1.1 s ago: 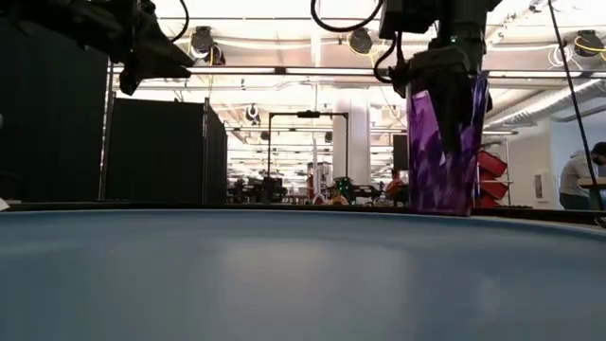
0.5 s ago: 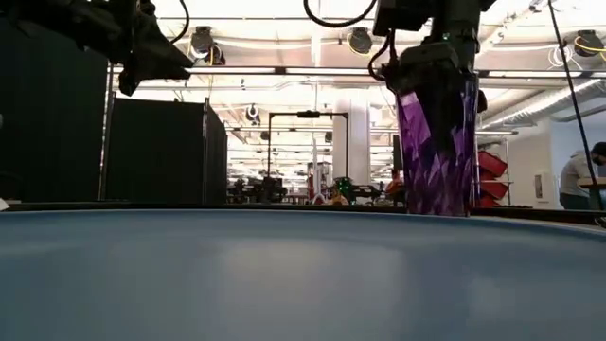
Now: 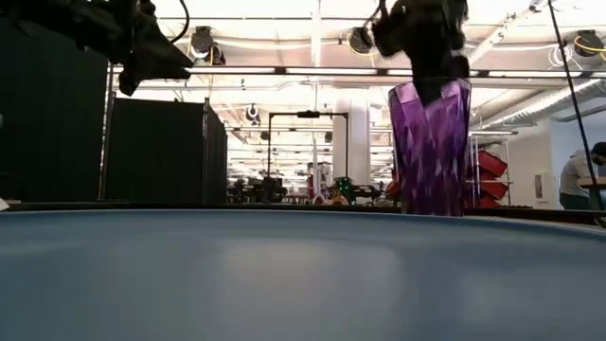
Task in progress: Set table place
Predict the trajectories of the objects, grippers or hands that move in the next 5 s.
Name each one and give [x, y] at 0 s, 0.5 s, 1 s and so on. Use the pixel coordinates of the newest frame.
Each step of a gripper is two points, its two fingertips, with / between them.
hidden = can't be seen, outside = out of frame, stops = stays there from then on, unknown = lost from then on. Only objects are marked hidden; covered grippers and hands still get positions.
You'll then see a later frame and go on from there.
left gripper: [194, 63]/[190, 75] [192, 41]/[189, 50] [190, 19]/[187, 25] [187, 4]/[185, 10] [184, 1]/[185, 11] [186, 21]/[186, 33] [177, 39]/[179, 51] [176, 61]/[177, 72] [176, 68]/[177, 78] [173, 79]/[175, 89] [167, 116]/[169, 123]
right gripper: [428, 107]/[437, 100] outside outside outside [448, 19]/[441, 32] [469, 27]/[459, 40] [490, 48]/[477, 60] [497, 77]/[484, 86] [496, 95]/[483, 103] [492, 110]/[481, 118] [485, 125]/[477, 135]

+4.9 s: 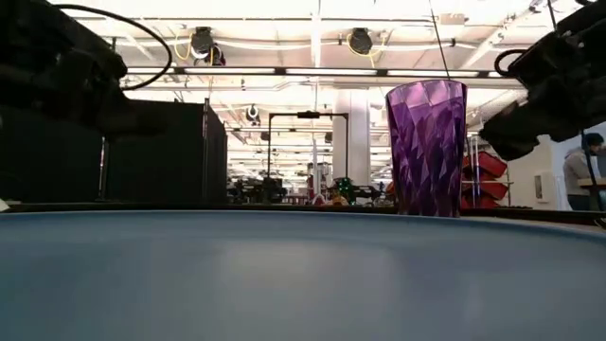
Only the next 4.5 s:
left gripper: [166, 119]/[169, 126] [172, 104]/[173, 111] [168, 90]/[170, 98] [164, 76]/[167, 86] [160, 68]/[164, 79] [160, 81]/[164, 92] stops
right gripper: [485, 126]/[478, 134] [484, 120]/[472, 139] [489, 104]/[477, 119] [493, 87]/[482, 98] [497, 76]/[486, 83] [497, 83]/[487, 91] stops

